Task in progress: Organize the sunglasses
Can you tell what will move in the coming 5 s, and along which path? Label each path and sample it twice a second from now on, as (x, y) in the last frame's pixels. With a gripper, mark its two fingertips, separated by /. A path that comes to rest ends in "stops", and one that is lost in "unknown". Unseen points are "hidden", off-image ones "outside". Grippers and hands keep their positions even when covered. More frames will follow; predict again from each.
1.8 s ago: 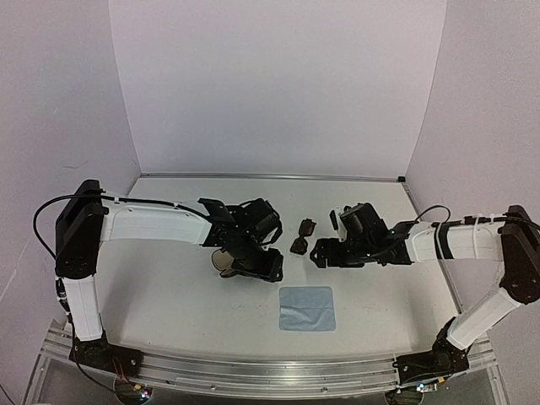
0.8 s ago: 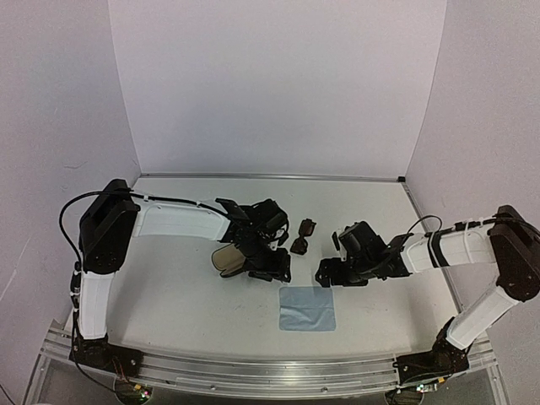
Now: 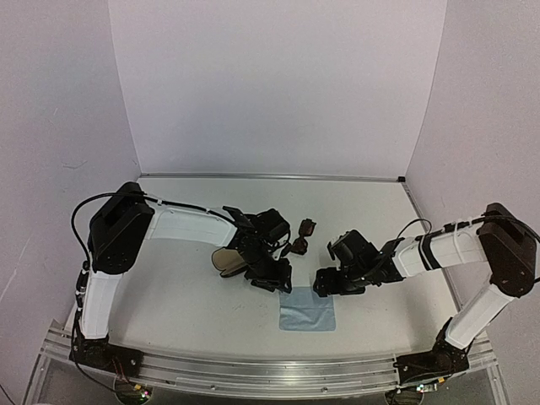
light blue cleaning cloth: (307, 309) (307, 309) (307, 309) (307, 309) (306, 309) (295, 308) (291, 304) (289, 300) (289, 300) (290, 297) (289, 290)
robot's left gripper: (275, 291)/(290, 292) (277, 291)/(291, 293) (279, 289)/(291, 292) (282, 290)/(288, 292) (283, 292)/(284, 292) (278, 286)/(278, 286) (271, 279)/(271, 280) (271, 279)/(271, 279) (270, 279)/(271, 280) (270, 279)/(271, 279) (266, 274)/(266, 274)
robot's right gripper: (314, 288)/(339, 287) (309, 289)/(333, 287) (306, 291)/(327, 289) (314, 292)/(321, 291) (316, 293)/(319, 293) (319, 294)/(322, 294) (315, 285)/(315, 285) (309, 285)/(321, 282) (312, 285)/(316, 284) (314, 283)/(314, 283) (304, 265)/(304, 265)

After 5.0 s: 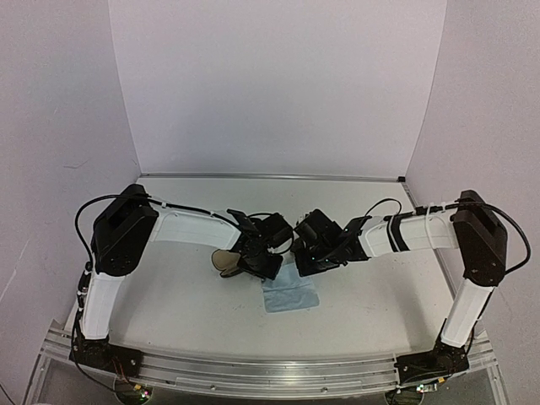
light blue cleaning cloth: (289, 289) (287, 290) (287, 292) (288, 292) (288, 293) (290, 294) (291, 296) stops
robot's left gripper: (265, 273)/(265, 273) (257, 275)/(258, 276) (259, 276)/(259, 276) (261, 273)/(262, 274) (263, 276)/(264, 276) (265, 280)/(265, 280) (266, 283)/(267, 283) (268, 285)/(268, 285) (269, 287)/(269, 288) (267, 290)/(268, 290) (267, 292)/(269, 293)
robot's right gripper: (304, 264)/(304, 264) (305, 266)/(305, 266) (307, 269)/(307, 269) (308, 267)/(308, 267) (310, 269)/(310, 269) (311, 271)/(311, 271) (313, 275)/(313, 275) (312, 278)/(312, 278) (313, 282)/(314, 282) stops

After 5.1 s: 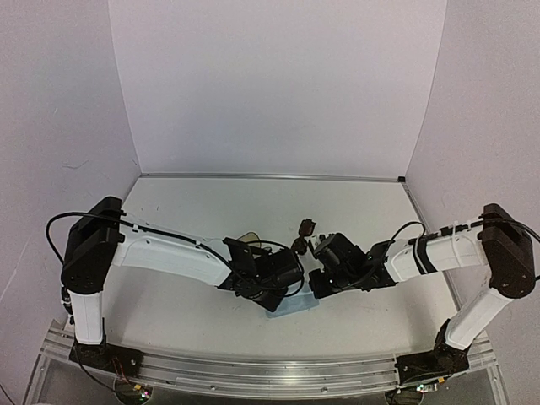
robot's left gripper: (267, 292)/(269, 294) (267, 293)/(271, 296) (259, 290)/(263, 293) (256, 292)/(260, 294) (260, 293)/(264, 295) (262, 295)/(266, 298) (264, 297)/(269, 299) (267, 300)/(271, 302) (269, 302)/(274, 305) stops
robot's right gripper: (311, 284)/(316, 283) (306, 279)/(313, 277) (299, 279)/(306, 277) (294, 279)/(301, 277) (295, 284)/(302, 282) (294, 284)/(301, 282) (296, 284)/(302, 282) (297, 284)/(304, 282) (298, 285)/(305, 283) (300, 280)/(307, 278) (300, 280)/(307, 278)

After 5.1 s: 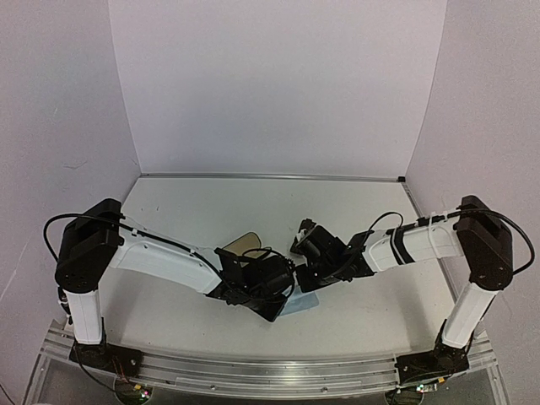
robot's left gripper: (272, 304)/(276, 307) (273, 306)/(277, 309) (273, 312)/(277, 315) (274, 295)/(278, 297) (259, 296)/(263, 298) (255, 293)/(258, 295) (255, 290)/(259, 292) (258, 294)/(262, 296) (268, 297)/(271, 299) (268, 302)/(271, 303) (267, 303)/(270, 305)
robot's right gripper: (300, 280)/(307, 278) (301, 281)/(308, 279) (302, 279)/(309, 277) (295, 273)/(302, 271) (288, 278)/(295, 276) (284, 286)/(291, 283) (289, 292)/(296, 290) (292, 291)/(299, 289) stops

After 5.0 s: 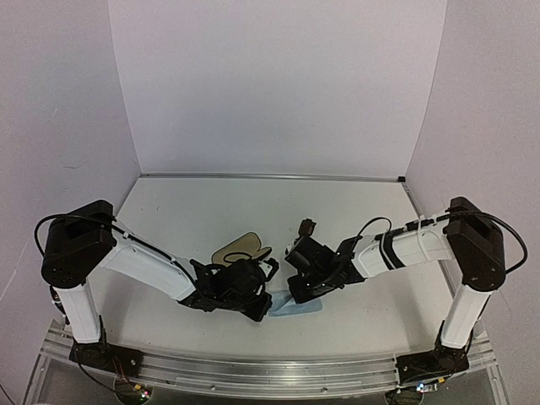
robot's left gripper: (267, 303)/(270, 305) (267, 303)/(270, 305) (267, 303)/(270, 305) (267, 303)/(270, 305) (267, 303)/(270, 305) (267, 304)/(270, 305) (267, 303)/(270, 305) (265, 302)/(269, 304) (263, 295)/(269, 298) (263, 300)/(270, 304) (254, 298)/(268, 305)
robot's right gripper: (294, 293)/(301, 290) (290, 291)/(303, 286) (290, 291)/(304, 286) (293, 294)/(307, 289) (299, 296)/(313, 291) (305, 301)/(319, 295) (304, 304)/(318, 298) (304, 303)/(320, 297) (302, 300)/(319, 295) stops

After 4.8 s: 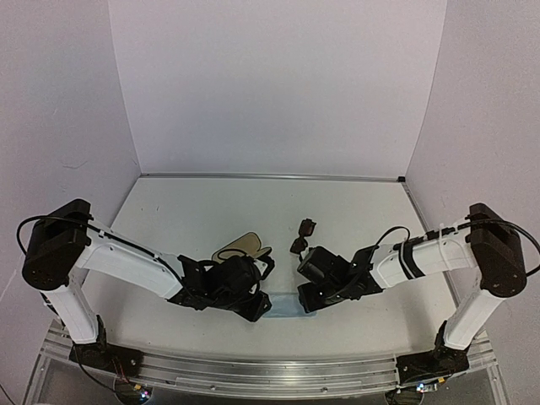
light blue cleaning cloth: (289, 305) (289, 305) (289, 305) (289, 305) (288, 305) (289, 305) (289, 305) (286, 304) (283, 300) (276, 290) (268, 278)
robot's left gripper: (259, 302)/(269, 307) (250, 294)/(265, 301) (253, 298)/(267, 305) (257, 298)/(271, 304) (259, 296)/(273, 302) (265, 297)/(274, 302) (270, 302)/(271, 302) (266, 301)/(267, 301) (267, 293)/(267, 293) (262, 285)/(262, 285) (255, 275)/(255, 275)
robot's right gripper: (301, 300)/(318, 295) (301, 301)/(317, 296) (300, 301)/(317, 296) (301, 300)/(314, 296) (302, 299)/(311, 297) (304, 299)/(310, 297) (305, 298)/(309, 297) (308, 296)/(308, 296) (302, 286)/(302, 286) (292, 268)/(292, 268) (278, 252)/(278, 252)

